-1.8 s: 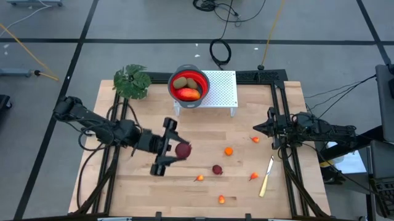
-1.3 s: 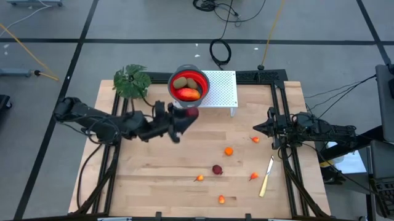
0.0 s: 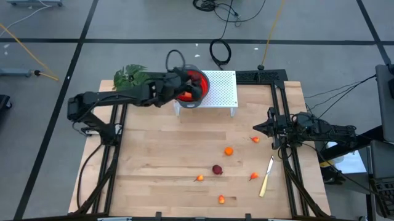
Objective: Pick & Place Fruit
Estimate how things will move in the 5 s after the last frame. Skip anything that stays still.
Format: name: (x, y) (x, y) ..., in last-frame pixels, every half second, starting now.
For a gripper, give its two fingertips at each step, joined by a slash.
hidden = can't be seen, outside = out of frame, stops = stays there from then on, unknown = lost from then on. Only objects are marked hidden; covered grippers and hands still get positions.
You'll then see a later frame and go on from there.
dark red round fruit: (194, 79) hidden hidden hidden hidden hidden hidden (180, 96) stops
robot's left gripper: (194, 75)/(201, 80) (197, 76)/(203, 83) (186, 86)/(191, 92) (178, 90)/(183, 97) (177, 89)/(183, 96) (177, 90)/(183, 97) (176, 88)/(183, 98) (170, 85)/(177, 92) (178, 96)/(181, 99) (185, 110)/(186, 111) (190, 119)/(190, 119)
robot's right gripper: (253, 128)/(253, 128) (253, 128)/(253, 128) (253, 128)/(253, 128) (253, 128)/(253, 128) (253, 128)/(253, 128) (253, 128)/(253, 128) (253, 128)/(253, 128) (253, 128)/(253, 128) (253, 128)/(253, 128) (254, 131)/(254, 131) (247, 133)/(247, 133)

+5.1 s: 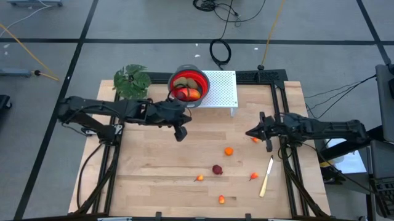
small red-orange fruit: (255, 139) (255, 139) hidden (255, 139) (255, 139) (255, 139) (255, 139) (255, 139) (255, 139) (246, 144) (239, 144)
robot's left gripper: (191, 119)/(191, 120) (182, 122)/(182, 122) (175, 124)/(175, 124) (169, 125)/(169, 126) stops
robot's right gripper: (246, 134)/(246, 134) (242, 136)/(242, 136) (246, 141)/(246, 141) (252, 143)/(252, 143) (258, 144)/(258, 140) (256, 145)/(258, 136) (253, 144)/(256, 135) (253, 145)/(257, 137) (254, 143)/(257, 138) (248, 147)/(250, 144) (230, 145)/(229, 143)

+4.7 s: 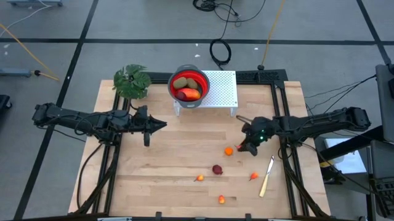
small red-orange fruit: (239, 147) (239, 141) (239, 135) (239, 134) (235, 133) (232, 135) (231, 137) (230, 137) (230, 138) (231, 137) (227, 136)
robot's left gripper: (167, 124)/(167, 125) (167, 124)/(167, 124) (167, 124)/(167, 124) (167, 124)/(167, 125) (168, 121)/(168, 121) (179, 119)/(179, 121) (199, 121)/(200, 129) (217, 124)/(218, 135) (227, 130)/(228, 141) stops
robot's right gripper: (238, 151)/(238, 148) (233, 140)/(230, 137) (239, 137)/(236, 131) (238, 137)/(236, 131) (235, 136)/(232, 130) (230, 138)/(228, 134) (229, 140)/(227, 136) (229, 141)/(227, 137) (229, 141)/(227, 137) (229, 140)/(227, 136) (225, 140)/(223, 136)

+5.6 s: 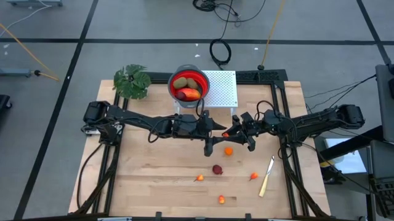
small red-orange fruit: (226, 135) (226, 135) (226, 135) (225, 136) (221, 133) (214, 119) (207, 100) (199, 87) hidden hidden hidden
robot's left gripper: (227, 128)/(228, 138) (228, 132)/(228, 132) (228, 133)/(228, 133) (227, 133)/(227, 133) (225, 133)/(225, 133) (214, 114)/(214, 114) (209, 96)/(209, 96) (200, 81)/(200, 81) (195, 81)/(195, 81) (193, 79)/(193, 79) (192, 84)/(192, 84)
robot's right gripper: (224, 139)/(222, 136) (223, 138)/(222, 135) (223, 138)/(222, 135) (224, 140)/(221, 134) (224, 141)/(221, 134) (223, 142)/(221, 136) (224, 143)/(223, 142) stops

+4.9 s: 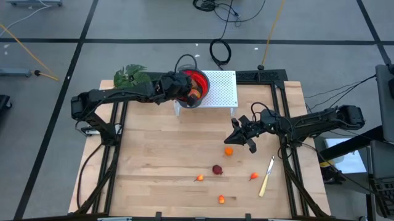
robot's left gripper: (192, 84)/(192, 84) (191, 83)/(191, 83) (190, 81)/(190, 81) (192, 82)/(192, 82) (191, 81)/(193, 82) (186, 74)/(190, 77) (188, 99)/(189, 100) (194, 118)/(194, 119) (195, 131)/(195, 131) (177, 127)/(177, 127) (165, 129)/(165, 129)
robot's right gripper: (224, 142)/(224, 142) (224, 142)/(224, 142) (224, 142)/(224, 142) (224, 142)/(224, 142) (224, 142)/(224, 142) (224, 142)/(224, 142) (224, 142)/(224, 142) (224, 142)/(224, 142) (225, 151)/(225, 151) stops

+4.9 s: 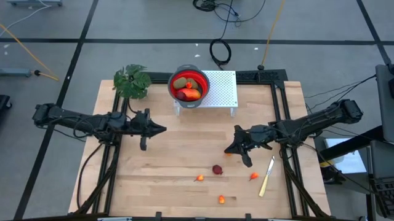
small round orange: (228, 151) (228, 151) (228, 151) (228, 151) (228, 151) (228, 151) (228, 152) (227, 151) (227, 150) (223, 137) (217, 119)
robot's right gripper: (225, 152)/(225, 152) (226, 155)/(226, 155) (229, 154)/(229, 154) (230, 157)/(228, 151) (228, 155)/(226, 142) (229, 156)/(226, 144) (229, 156)/(227, 145) (229, 154)/(228, 146) (228, 154)/(227, 148) (223, 141)/(222, 134) (215, 118)/(216, 111)

